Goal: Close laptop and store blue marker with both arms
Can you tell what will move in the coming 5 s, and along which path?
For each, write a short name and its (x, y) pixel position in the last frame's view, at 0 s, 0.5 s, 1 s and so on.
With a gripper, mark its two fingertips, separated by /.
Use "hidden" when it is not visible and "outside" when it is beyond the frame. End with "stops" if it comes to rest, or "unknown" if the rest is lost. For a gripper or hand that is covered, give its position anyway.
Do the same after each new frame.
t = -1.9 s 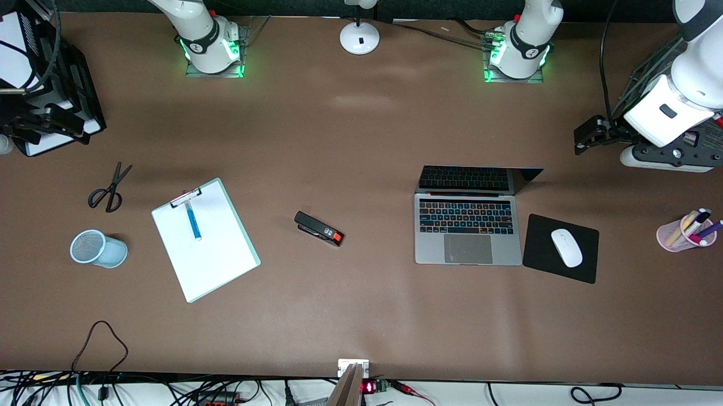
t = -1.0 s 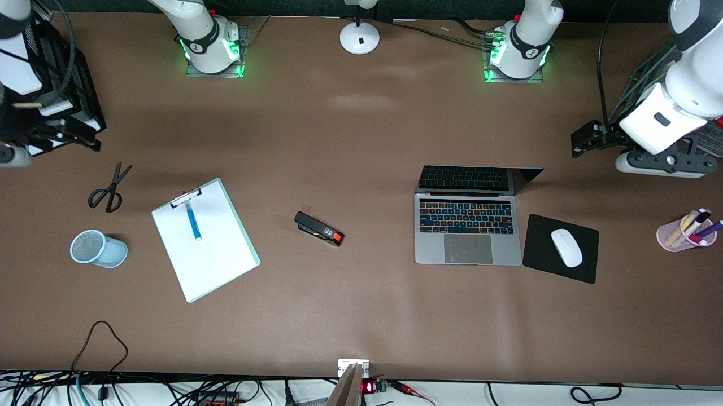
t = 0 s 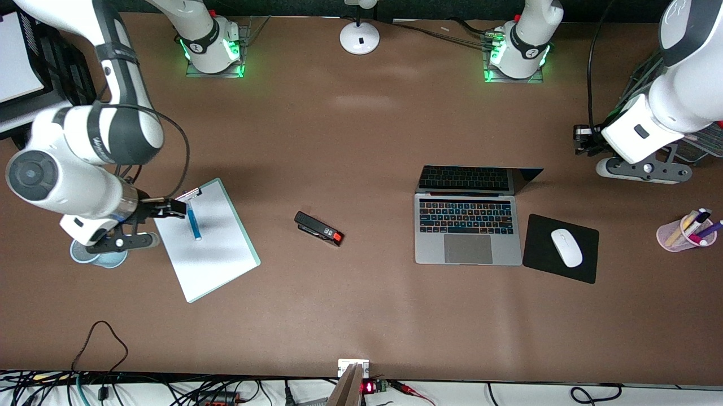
blue marker: (193, 220) (193, 220) (193, 220) (193, 220) (193, 220) (193, 220) (193, 220) (193, 220) (190, 221) (172, 221) (144, 223)
robot's left gripper: (574, 150)/(587, 152) (541, 143)/(543, 143) (500, 150)/(501, 150) (485, 171)/(485, 171) (479, 193)/(479, 193) (470, 222)/(471, 222) (470, 246)/(470, 246) (466, 256)/(466, 256) (467, 260)/(467, 260) (476, 248)/(476, 249) (504, 211)/(506, 211)
robot's right gripper: (144, 220)/(181, 215) (162, 232)/(196, 225) (169, 236)/(201, 226) (174, 244)/(203, 231) (179, 244)/(201, 233) (183, 242)/(201, 233) (187, 241)/(200, 234) (190, 239)/(198, 235) (192, 239)/(198, 236) (177, 250)/(184, 247) (149, 244)/(155, 239)

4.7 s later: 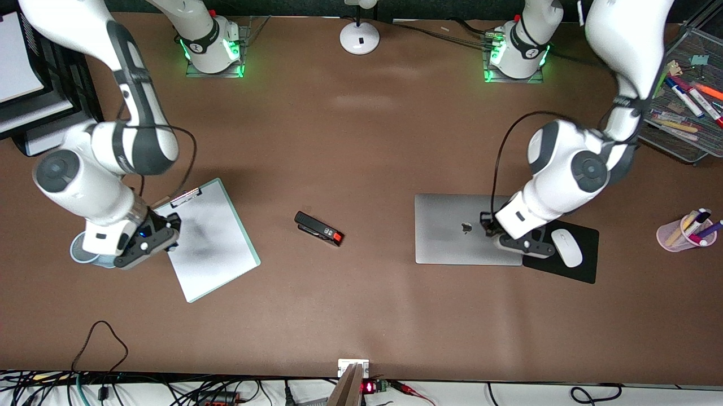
blue marker: (162, 220) (132, 225) (102, 230) (76, 235) (72, 240) (72, 241) (79, 240) (85, 241) (87, 244) (89, 246) (96, 247)
robot's left gripper: (484, 235)/(484, 235) (512, 195)/(518, 196) (518, 178)/(548, 185) (542, 146)/(583, 155) (554, 137)/(597, 146) (578, 149)/(623, 155) (588, 144)/(634, 148) stops
robot's right gripper: (168, 249)/(175, 245) (128, 242)/(134, 236) (99, 246)/(104, 239) (80, 238)/(83, 231) (80, 247)/(83, 240) (78, 247)/(82, 240) (84, 246)/(88, 239) (90, 245)/(94, 239) (92, 251)/(95, 245) (91, 252)/(95, 246) (95, 250)/(100, 241)

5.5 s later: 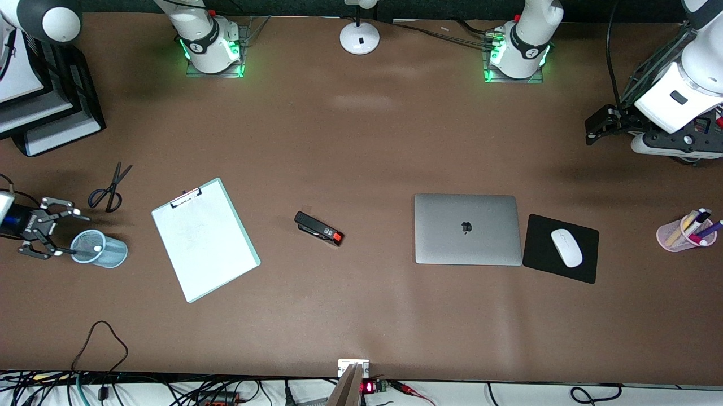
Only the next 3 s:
robot's right gripper: (79, 251)/(92, 221) (43, 241)/(55, 205) (39, 234)/(52, 194) (77, 222)/(96, 182) (106, 204)/(138, 177) (105, 187)/(145, 176) (50, 173)/(91, 170)

